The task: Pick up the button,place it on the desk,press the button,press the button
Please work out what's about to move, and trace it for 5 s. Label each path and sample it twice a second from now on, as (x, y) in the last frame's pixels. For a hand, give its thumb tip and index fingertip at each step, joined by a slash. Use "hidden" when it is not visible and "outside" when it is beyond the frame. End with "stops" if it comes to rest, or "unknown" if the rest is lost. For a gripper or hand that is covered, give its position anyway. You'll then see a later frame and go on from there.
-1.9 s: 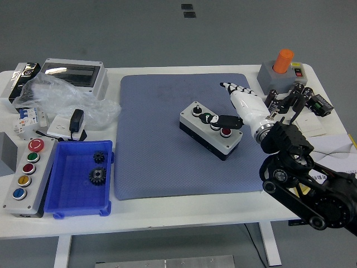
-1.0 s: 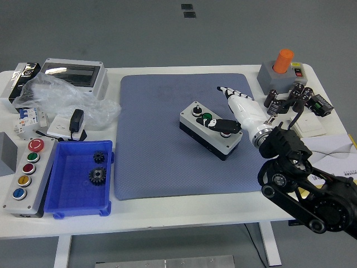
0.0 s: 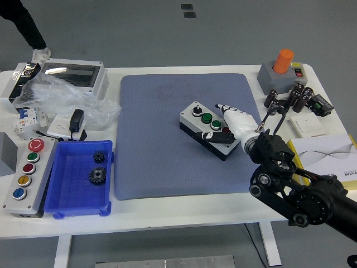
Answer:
grey four-button control box: (211, 131) (211, 131) (210, 131) (205, 134) (201, 132) (183, 135) (185, 142) (188, 141) stops
white and black robot hand: (196, 135)/(216, 106) (194, 138)/(214, 109) (197, 141)/(214, 108) (197, 145)/(208, 114) (194, 143)/(204, 112) (184, 150)/(181, 115) (188, 157)/(178, 123) (191, 155)/(180, 122) (192, 157)/(181, 124) stops

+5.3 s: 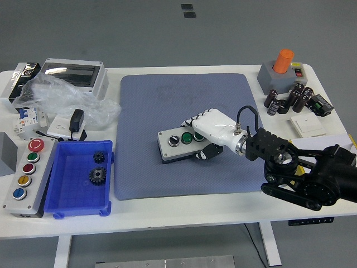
white and black robot hand: (196, 156)/(181, 126) (195, 155)/(181, 125) (196, 152)/(184, 122) (187, 153)/(186, 123) (185, 152)/(187, 122) (187, 151)/(190, 122) (190, 151)/(195, 122) (193, 152)/(199, 122) (194, 151)/(202, 121) (192, 149)/(202, 120) (190, 140)/(199, 109)

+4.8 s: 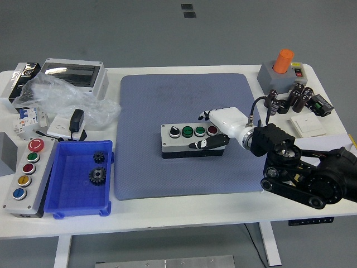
white and black robot hand: (189, 146)/(199, 118) (191, 131)/(200, 96) (204, 131)/(213, 91) (227, 131)/(218, 114) (219, 139)/(207, 126) (222, 145)/(213, 130) (221, 129)/(211, 114) (218, 104)/(215, 82) (221, 85)/(232, 57) (263, 66)/(261, 47) (301, 55)/(282, 49)

